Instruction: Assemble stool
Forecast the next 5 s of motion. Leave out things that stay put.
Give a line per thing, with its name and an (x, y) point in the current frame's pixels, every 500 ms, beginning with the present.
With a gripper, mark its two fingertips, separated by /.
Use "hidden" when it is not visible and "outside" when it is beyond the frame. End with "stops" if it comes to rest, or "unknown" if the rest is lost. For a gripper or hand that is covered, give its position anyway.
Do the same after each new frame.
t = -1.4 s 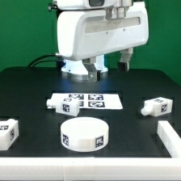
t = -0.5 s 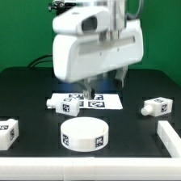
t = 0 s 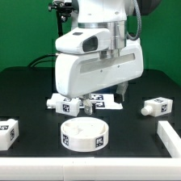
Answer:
round white stool seat: (85, 134) (91, 133) (97, 132) (105, 133) (118, 139) (132, 146) (141, 149) (145, 148) (145, 147) stops
gripper: (92, 112)/(116, 103) (88, 128)/(111, 119) (89, 132)/(107, 125) (114, 130)/(122, 125) (124, 136)/(131, 131) (140, 147)/(146, 140) (143, 146)/(148, 139) (147, 145)/(153, 138) (143, 147)/(154, 133) (143, 126)/(154, 114) (140, 118)/(158, 109)

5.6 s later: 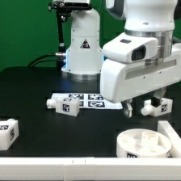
white stool leg: (158, 107) (158, 107) (158, 107) (158, 107) (158, 107) (158, 107) (158, 107) (158, 107) (158, 107) (153, 107) (143, 105)
gripper: (132, 113)/(154, 105) (134, 109)/(158, 103) (129, 104)/(159, 102) (133, 102)/(159, 106) (136, 101)/(157, 106) (132, 99)/(152, 105) (133, 101)/(155, 106) (141, 101)/(162, 107) (148, 101)/(168, 108) (151, 103)/(160, 106) (141, 100)/(150, 105)

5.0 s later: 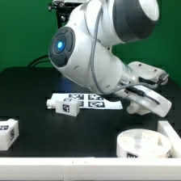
white stool leg: (143, 105) (136, 93) (133, 92) (128, 93) (119, 98) (114, 98) (116, 107) stops
gripper: (141, 100)/(150, 105) (130, 89)/(134, 97) (127, 86)/(129, 95) (124, 87)/(125, 97) (120, 92)/(118, 99) (115, 99)/(111, 101) (119, 94)/(113, 97) (116, 93)/(113, 98) (114, 97)/(121, 101) (116, 97)/(135, 99) (112, 100)/(138, 98)

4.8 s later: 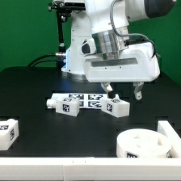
white stool leg: (115, 107) (115, 107) (115, 107) (115, 107) (115, 107) (114, 106) (114, 106) (114, 106) (114, 106) (116, 105) (129, 90)
gripper: (113, 98)/(135, 99) (110, 102)/(136, 98) (114, 103)/(137, 97) (114, 99)/(138, 93) (117, 100)/(141, 95) (114, 100)/(139, 95) (109, 96)/(133, 93) (110, 97)/(135, 96) (107, 105)/(131, 104) (113, 105)/(125, 104) (125, 86)/(139, 87)

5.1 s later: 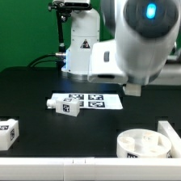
white stool leg: (132, 87) (139, 82) (142, 78) (141, 87) (151, 93) (156, 99) (161, 109) (161, 122) (160, 125) (165, 130) (165, 131)
gripper: (127, 83)/(142, 83) (132, 76)/(147, 74) (134, 70)/(150, 68) (132, 73)/(148, 71) (145, 76)/(161, 75) (149, 82)/(164, 82) (153, 88)/(168, 88) (154, 103)/(169, 102) (153, 107)/(168, 106) (158, 112)/(172, 111) (154, 108)/(179, 105)

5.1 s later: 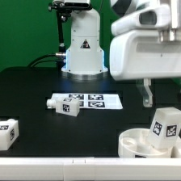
round white stool seat: (145, 147) (145, 147) (145, 147) (145, 147) (145, 147) (143, 148) (142, 148) (142, 148) (146, 149) (146, 148) (145, 147)
white stool leg: (165, 131) (165, 131) (165, 131) (165, 131) (165, 131) (163, 132) (164, 134) (164, 134) (164, 134) (163, 134) (162, 133)
gripper: (154, 103)/(179, 101) (159, 101)/outside (162, 111)/outside (176, 114)/(178, 102) outside/(170, 106) outside/(168, 108) outside/(162, 103) (173, 131)/(156, 117) (167, 128)/(161, 121) (157, 126)/(165, 120) (155, 125)/(169, 121)

